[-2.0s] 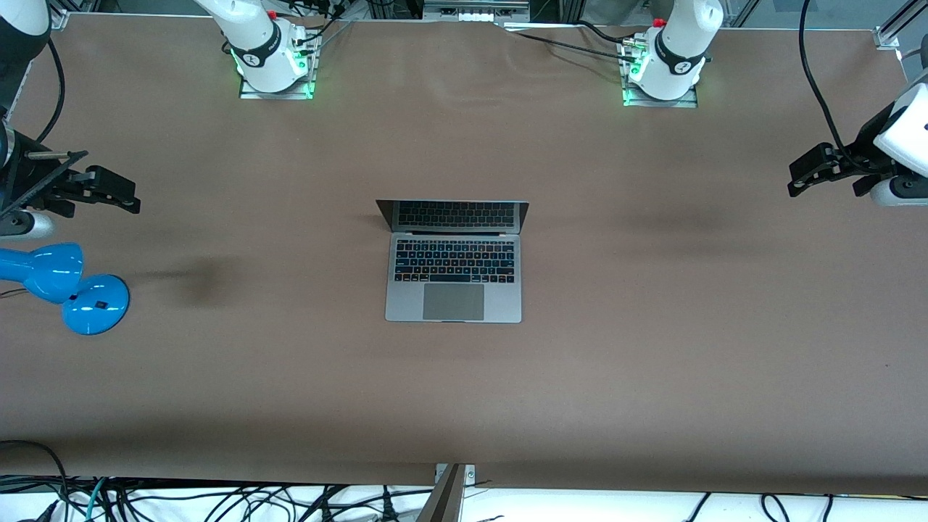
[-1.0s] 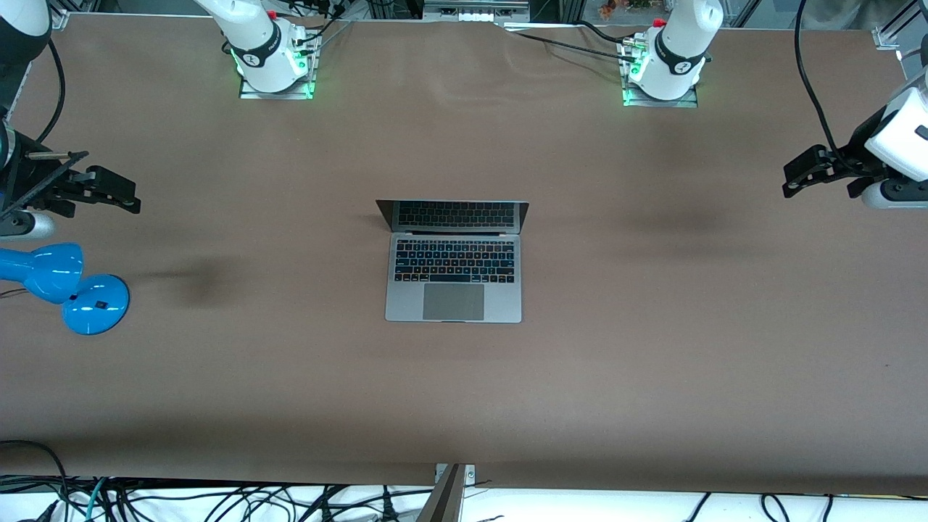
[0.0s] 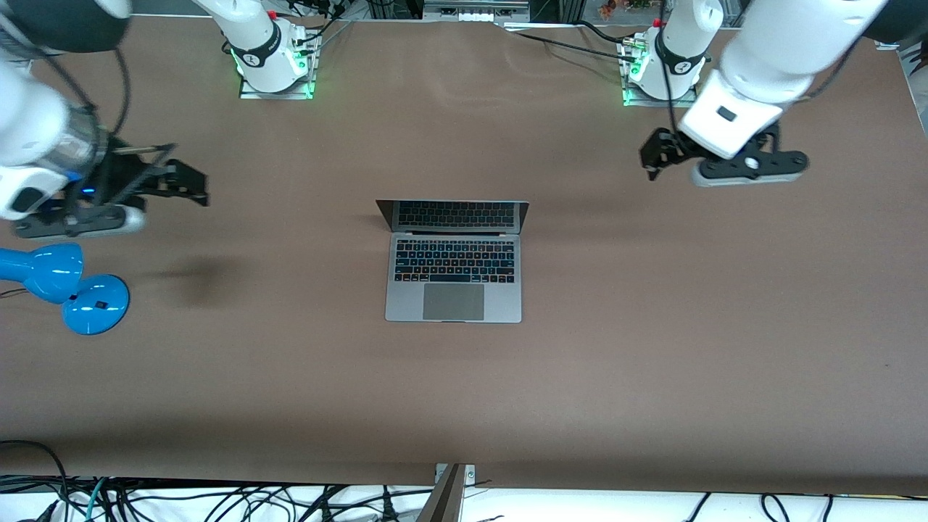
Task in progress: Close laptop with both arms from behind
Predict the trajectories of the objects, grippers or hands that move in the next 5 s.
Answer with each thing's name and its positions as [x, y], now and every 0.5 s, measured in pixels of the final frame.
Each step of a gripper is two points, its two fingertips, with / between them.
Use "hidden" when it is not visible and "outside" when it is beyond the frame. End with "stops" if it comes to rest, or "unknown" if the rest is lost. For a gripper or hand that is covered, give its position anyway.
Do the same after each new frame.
robot's left gripper: [652, 175]/[709, 171] [613, 160]/[669, 158] [561, 148]/[614, 145] [523, 159]/[567, 154] [517, 167]/[531, 165] [512, 180]/[513, 180] [510, 193]/[510, 193] [510, 203]/[510, 203] [511, 202]/[512, 202] [514, 192]/[515, 192] [509, 202]/[510, 202]
robot's right gripper: [147, 207]/[204, 202] [248, 193]/[301, 190] [312, 184]/[356, 180] [363, 173]/[390, 172] [392, 173]/[402, 172] [408, 173]/[412, 173] [414, 186]/[415, 186] [414, 196]/[415, 196] [417, 203]/[417, 203] [416, 208]/[417, 208] [416, 211]/[417, 211]

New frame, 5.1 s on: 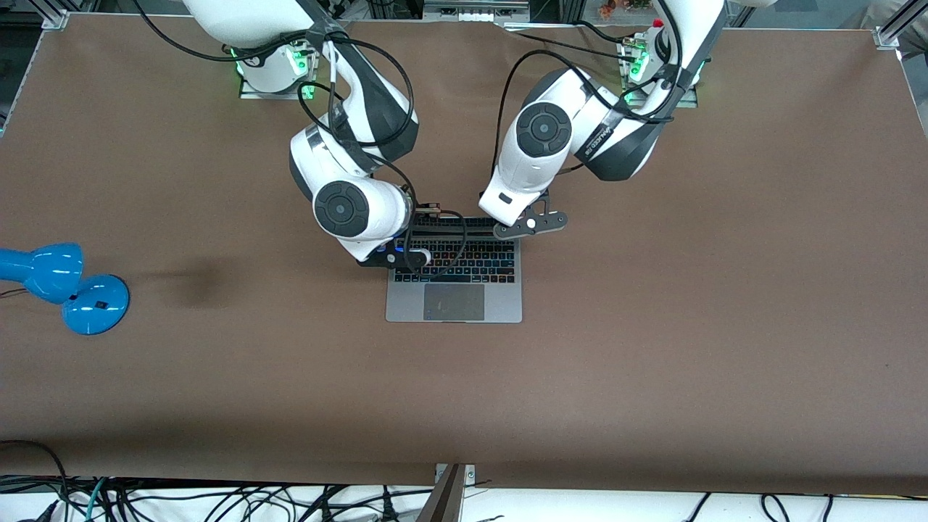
robot's left gripper: [508, 207]/[509, 207] [506, 217]/[506, 217] [504, 223]/[505, 223] [505, 236]/[506, 236] [507, 252]/[507, 252] [508, 259]/[509, 259] [509, 268]/[510, 268] [509, 277]/[510, 277] [510, 282]/[511, 282] stops
robot's right gripper: [416, 212]/[417, 212] [415, 222]/[416, 222] [416, 235]/[417, 235] [417, 246]/[418, 246] [415, 254]/[416, 254] [416, 264]/[417, 264] [417, 272]/[418, 272] [418, 278]/[419, 278] [421, 289]/[421, 289] stops

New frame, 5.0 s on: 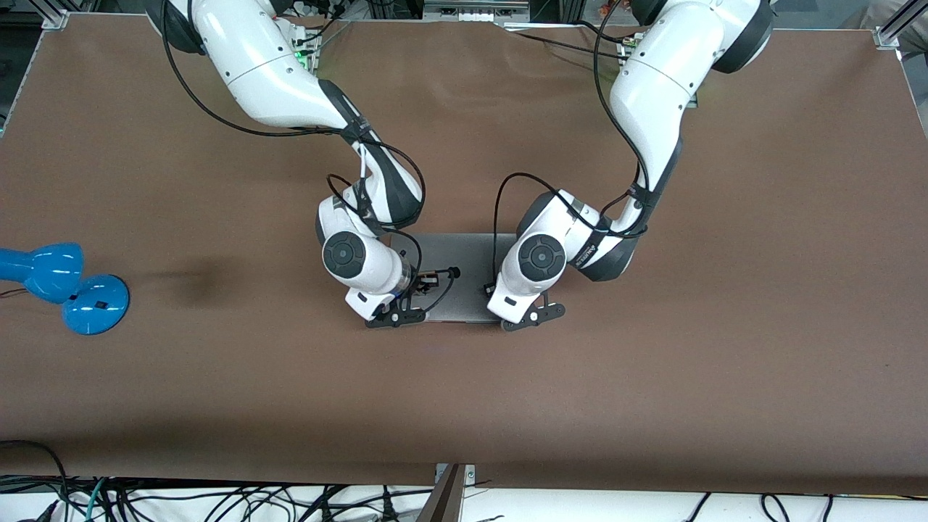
robot's left gripper: [510, 287]/[510, 287] [510, 290]/[510, 290] [510, 290]/[510, 290] [510, 290]/[510, 290] [508, 293]/[510, 292] [502, 289]/[532, 282] [532, 270]/[575, 263] [564, 223]/[612, 216] [626, 199]/[678, 193] [702, 177]/[757, 173] [741, 157]/[796, 157]
robot's right gripper: [421, 292]/[421, 292] [421, 293]/[422, 293] [421, 293]/[422, 293] [418, 287]/[426, 286] [390, 295]/[424, 294] [361, 291]/[402, 291] [312, 271]/[358, 273] [246, 251]/[296, 258] [152, 219]/[206, 227] [90, 197]/[146, 202] [51, 178]/[107, 183]

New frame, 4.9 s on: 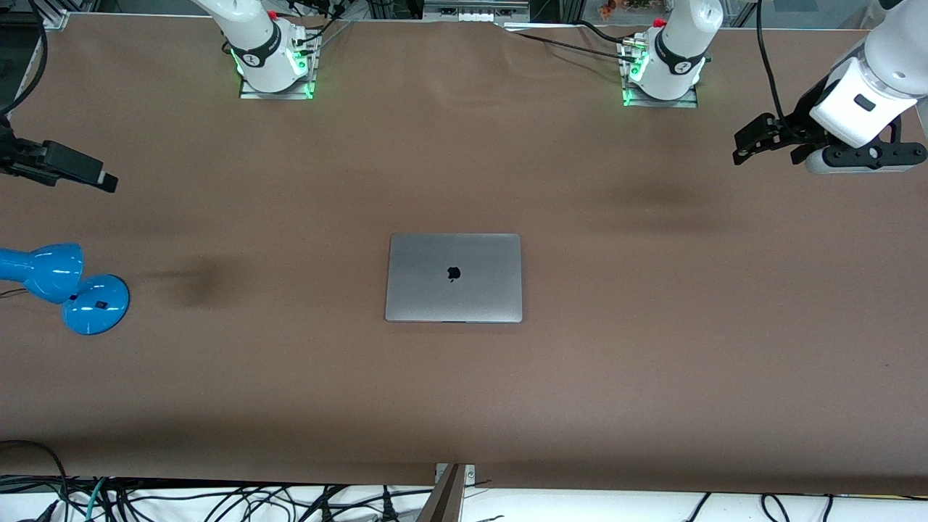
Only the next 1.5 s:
robot's left gripper: [736, 158]/[791, 156] [746, 158]/[805, 157] [754, 156]/[812, 154] [765, 163]/[826, 161]

